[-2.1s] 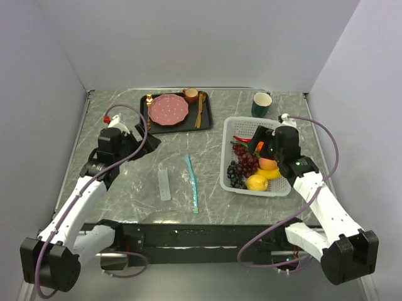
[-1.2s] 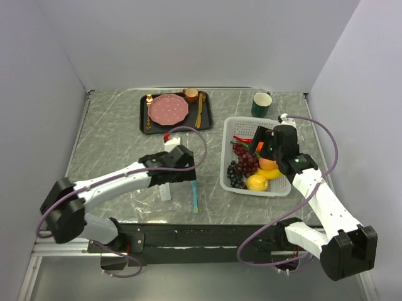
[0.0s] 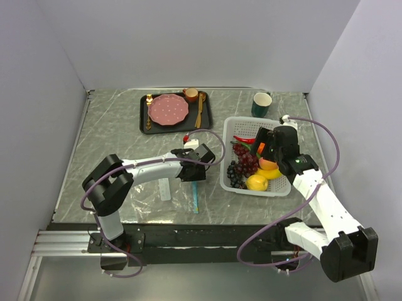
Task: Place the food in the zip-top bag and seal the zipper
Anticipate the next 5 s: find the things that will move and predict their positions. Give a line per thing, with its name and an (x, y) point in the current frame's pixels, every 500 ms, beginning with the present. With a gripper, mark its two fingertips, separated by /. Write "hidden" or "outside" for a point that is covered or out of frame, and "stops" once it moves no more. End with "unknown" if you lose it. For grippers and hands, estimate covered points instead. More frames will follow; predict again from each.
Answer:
clear zip-top bag with blue zipper: (163, 185) (164, 185) (166, 185) (166, 181) (166, 175) (166, 172) (166, 172) (164, 169) (159, 166) stops
robot's left gripper: (190, 178)/(200, 177) (191, 180)/(200, 179) (193, 182)/(197, 182) (194, 181)/(194, 181) (188, 167)/(188, 167) (187, 163)/(187, 163) (187, 162)/(187, 162) (187, 159)/(187, 159) (159, 153)/(159, 153) (166, 159)/(166, 159) (170, 158)/(170, 158)
robot's right gripper: (252, 147)/(272, 153) (253, 147)/(272, 154) (254, 147)/(274, 154) (253, 147)/(272, 153) (241, 148)/(241, 148) (206, 163)/(206, 163) (189, 163)/(189, 163) (185, 164)/(185, 164) (188, 161)/(188, 161) (185, 154)/(192, 154) (210, 147)/(225, 148)

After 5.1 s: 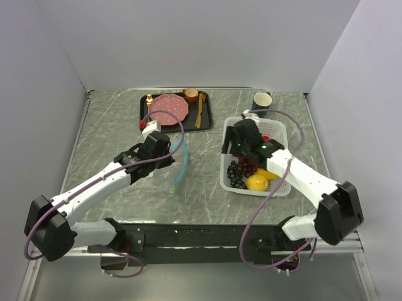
clear zip-top bag with blue zipper: (156, 167) (157, 167) (158, 166) (158, 166) (158, 166) (158, 166) (159, 166) (160, 165) (163, 163) (166, 162) (170, 161)
red grape bunch: (246, 161) (246, 160) (246, 160) (246, 158) (242, 150) (230, 150) (212, 160) (198, 162) (192, 157) (189, 154) (186, 160)
robot's left gripper: (171, 157)/(171, 157) (174, 156)/(174, 156) (174, 155)/(174, 155) (173, 157)/(173, 157) (173, 157)/(173, 157) (174, 155)/(174, 155) (174, 155)/(174, 155) (177, 155)/(177, 155) (179, 154)/(179, 154) (181, 156)/(181, 156) (181, 152)/(181, 152)
robot's right gripper: (223, 147)/(239, 150) (244, 150)/(262, 156) (239, 161)/(257, 166) (242, 158)/(252, 160) (243, 149)/(252, 151) (227, 150)/(235, 150) (208, 163)/(215, 161) (195, 163)/(201, 161) (188, 156)/(194, 156) (184, 151)/(190, 153) (177, 153)/(188, 156)

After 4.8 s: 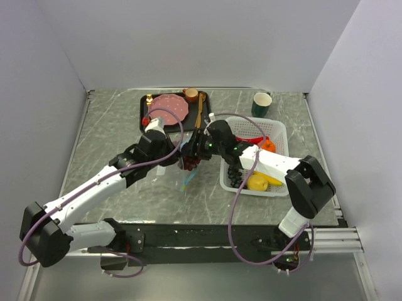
clear zip-top bag with blue zipper: (166, 162) (176, 158) (172, 160) (171, 160) (170, 158) (168, 153) (167, 145) (152, 156) (161, 163) stops
red grape bunch: (188, 158) (183, 164) (177, 165) (177, 165) (176, 162) (173, 155) (175, 157) (141, 174) (147, 179) stops
robot's left gripper: (182, 154)/(182, 154) (177, 146)/(177, 146) (169, 144)/(169, 144) (168, 144)/(168, 144) (167, 145)/(167, 145) (164, 140)/(164, 140) (145, 138)/(145, 138) (141, 137)/(141, 137) (161, 149)/(161, 149) (169, 145)/(169, 145) (171, 144)/(171, 144)
robot's right gripper: (180, 153)/(189, 155) (175, 151)/(190, 154) (193, 149)/(206, 150) (191, 170)/(202, 171) (191, 173)/(195, 174) (183, 148)/(183, 148) (172, 130)/(172, 130) (173, 144)/(173, 144) (189, 155)/(196, 154) (212, 142)/(230, 144) (227, 163)/(246, 165)

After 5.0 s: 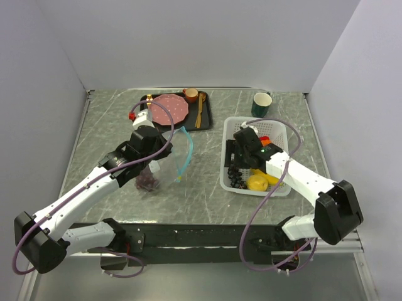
black grape bunch: (236, 175) (236, 176) (236, 176) (234, 171) (233, 164) (228, 155) (220, 146) (201, 145) (190, 144) (184, 152) (182, 149)
yellow banana: (264, 174) (264, 176) (262, 176) (261, 176) (260, 176) (257, 176) stops
robot's right gripper: (227, 163)/(246, 165) (227, 175)/(245, 175) (230, 176)/(238, 176) (231, 164)/(238, 165) (231, 160)/(237, 161) (233, 144)/(239, 145) (217, 143)/(222, 144) (197, 142)/(201, 143) (184, 141)/(188, 142) (178, 150)/(182, 151) (176, 144)/(180, 145)

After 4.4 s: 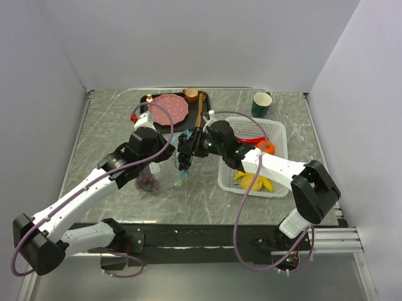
black grape bunch: (184, 152) (183, 150) (181, 148) (181, 151) (180, 152) (171, 155) (167, 157) stops
peach: hidden hidden hidden hidden hidden hidden hidden (264, 166) (264, 166) (261, 164) (260, 156)
robot's right gripper: (178, 149)/(182, 150) (176, 144)/(180, 145) (176, 141)/(179, 143) (176, 147)/(179, 149) (175, 149)/(180, 151) (175, 150)/(187, 152) (219, 137)/(238, 143) (251, 152)/(270, 162) (259, 159)/(276, 170) (254, 160)/(270, 170) (252, 154)/(268, 164)

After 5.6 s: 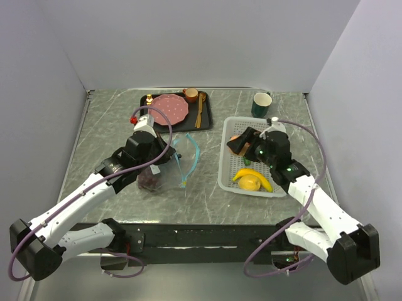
peach: (238, 145) (206, 148) (190, 151) (186, 155) (171, 169) stops
yellow lemon: (249, 182) (249, 182) (249, 182) (249, 182) (249, 182) (249, 182) (249, 182) (249, 182) (247, 181) (239, 168) (238, 164)
robot's right gripper: (229, 143)/(242, 149) (196, 147)/(209, 150) (179, 153)/(193, 155) (174, 156)/(189, 158) (205, 146)/(224, 148) (234, 158)/(254, 162) (236, 165)/(256, 168) (241, 173)/(262, 178) (239, 179)/(257, 183) (232, 162)/(249, 165) (232, 158)/(248, 162)

